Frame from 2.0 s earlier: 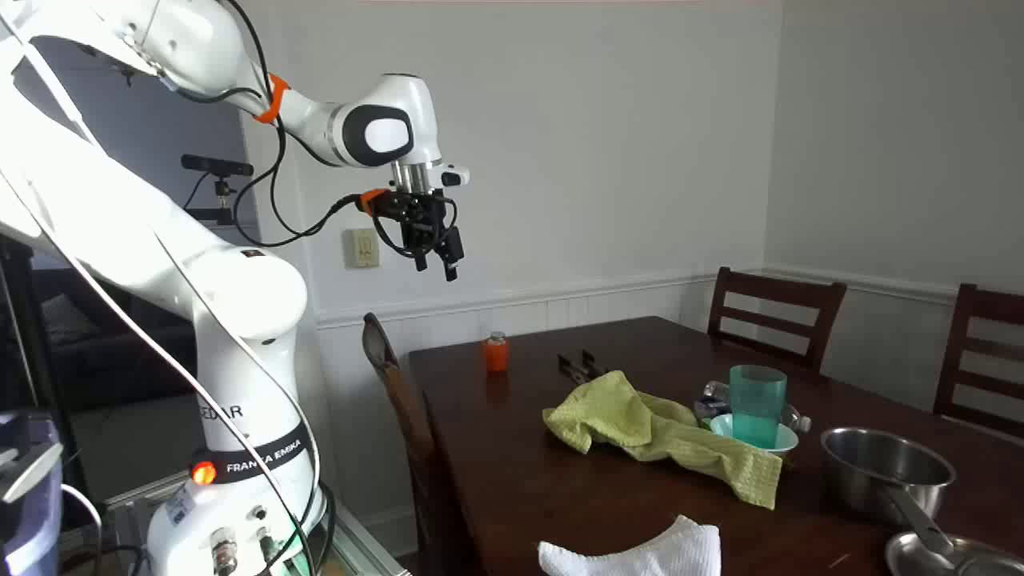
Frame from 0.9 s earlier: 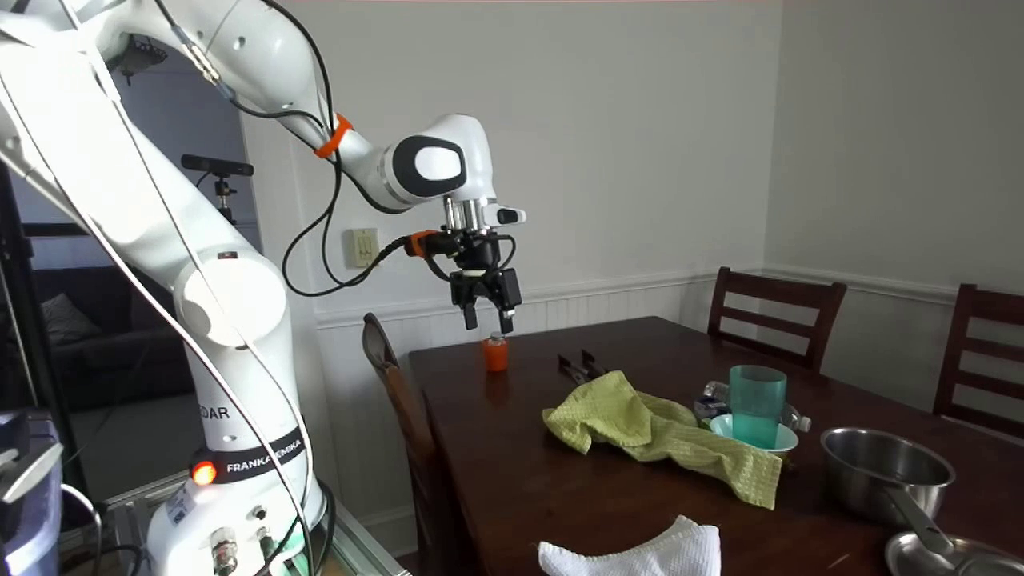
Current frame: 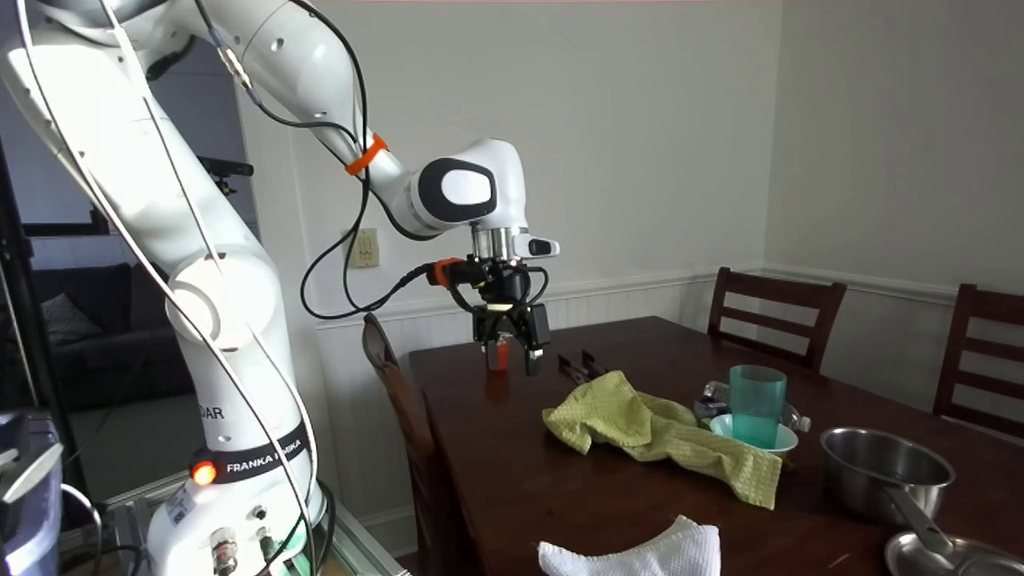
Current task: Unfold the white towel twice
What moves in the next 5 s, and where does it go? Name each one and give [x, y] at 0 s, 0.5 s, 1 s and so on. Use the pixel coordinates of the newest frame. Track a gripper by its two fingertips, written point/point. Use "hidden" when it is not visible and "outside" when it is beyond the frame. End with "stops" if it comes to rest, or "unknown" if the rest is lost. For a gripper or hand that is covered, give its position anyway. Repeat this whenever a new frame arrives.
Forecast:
white towel: [645, 560] [645, 560] [645, 560] [645, 560] [645, 560] [645, 560] [645, 560] [653, 559] [663, 558] [672, 557] [678, 559]
gripper: [534, 373]/[497, 368] [542, 417]/[502, 409] [555, 475]/[508, 465] [549, 525]/[501, 516] [542, 550]/[500, 538] [571, 547]/[531, 534] [577, 562]/[554, 555] [584, 558]/[582, 557] [616, 543]/[615, 543] [673, 538]/[671, 538] [674, 539]/[672, 539]

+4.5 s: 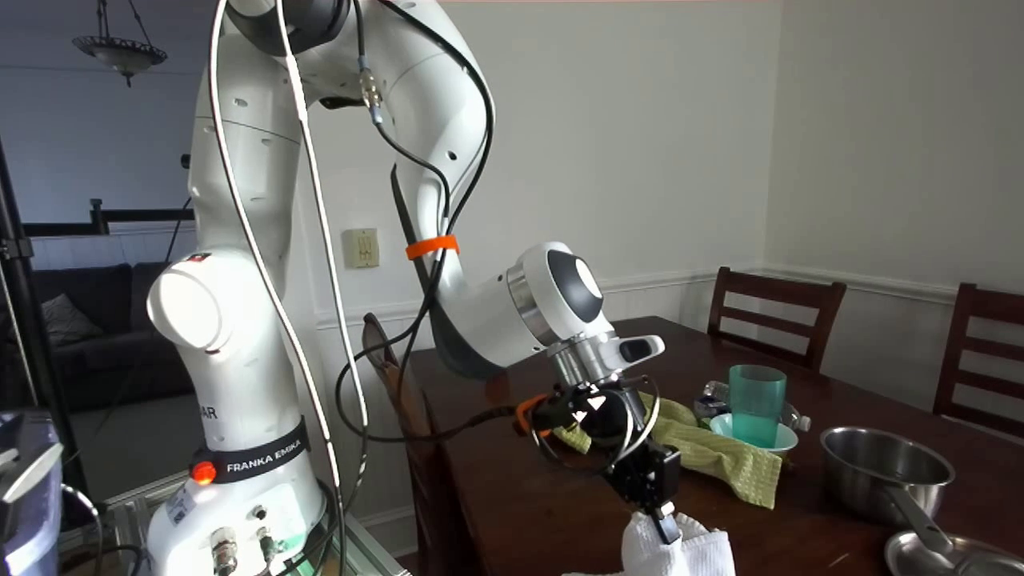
white towel: [672, 557] [677, 559] [683, 561] [690, 562] [699, 564] [708, 565] [738, 563] [759, 565] stops
gripper: [671, 538]/[669, 538] [674, 539]/[672, 538] [721, 572]/[719, 572] outside outside outside outside outside outside outside outside

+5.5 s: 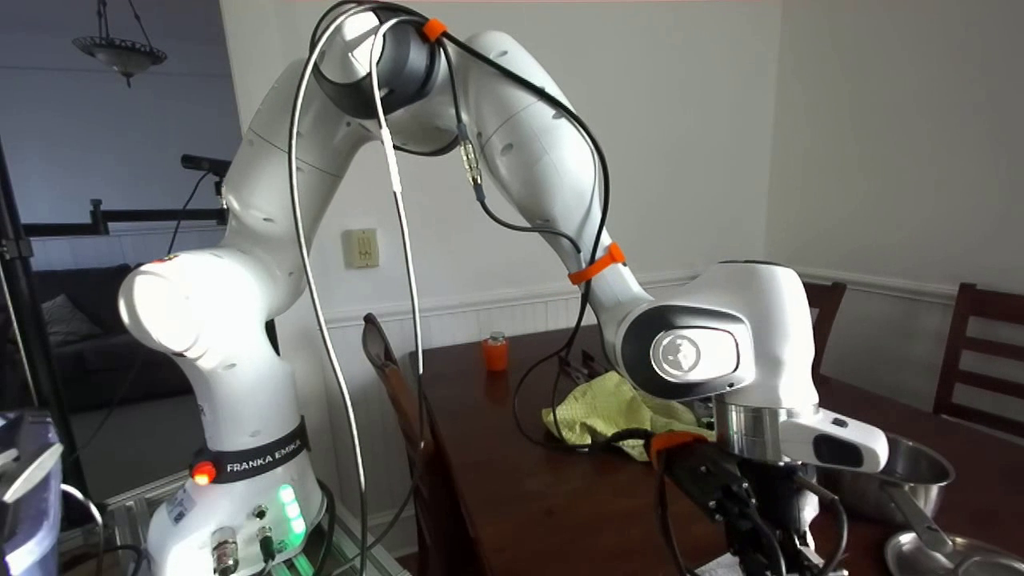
white towel: [762, 566] [762, 566] [762, 566] [762, 566] [746, 564] [706, 556] [678, 549] stops
gripper: outside outside outside outside outside outside [621, 551]/[621, 551] [657, 535]/[656, 534] [718, 526]/[700, 506] [719, 525]/[699, 504] [708, 493]/[681, 464]

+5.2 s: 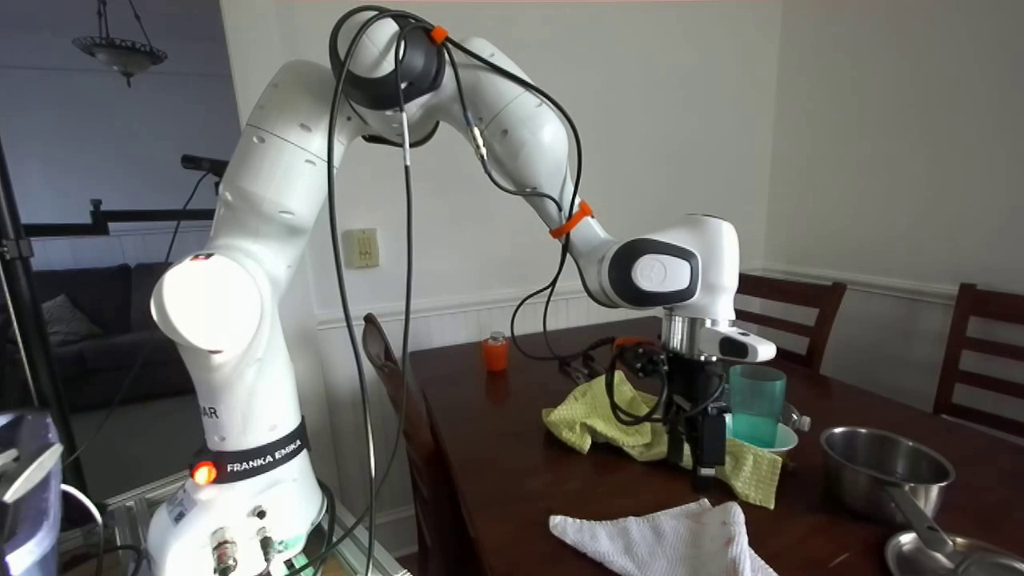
gripper: [702, 491]/[677, 463] [709, 507]/[689, 476] [734, 506]/[714, 474] [738, 517]/[719, 486] [737, 524]/[727, 508] [732, 519]/[732, 519] [744, 516]/[737, 507] [733, 523]/[717, 499] [728, 517]/[722, 509] [730, 516]/[729, 515] [733, 509]/[732, 508]

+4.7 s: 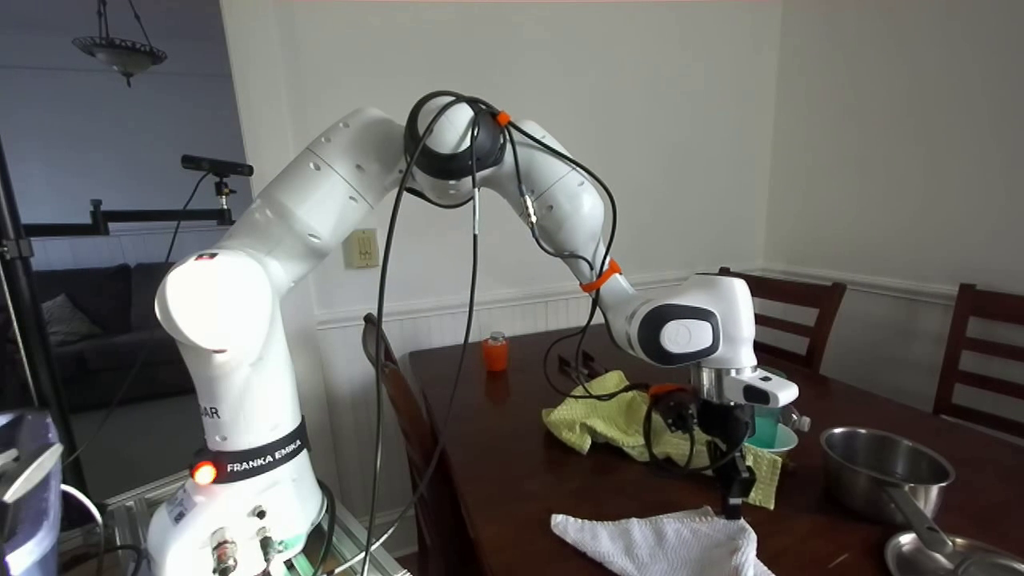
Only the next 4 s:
white towel: [677, 547] [677, 546] [673, 547] [667, 548] [663, 551] [660, 553] stops
gripper: [733, 516]/[733, 515] [725, 500]/[724, 499] [724, 503]/[722, 502] [701, 534]/[699, 532] [699, 534]/[698, 533] outside outside outside outside/[674, 551]

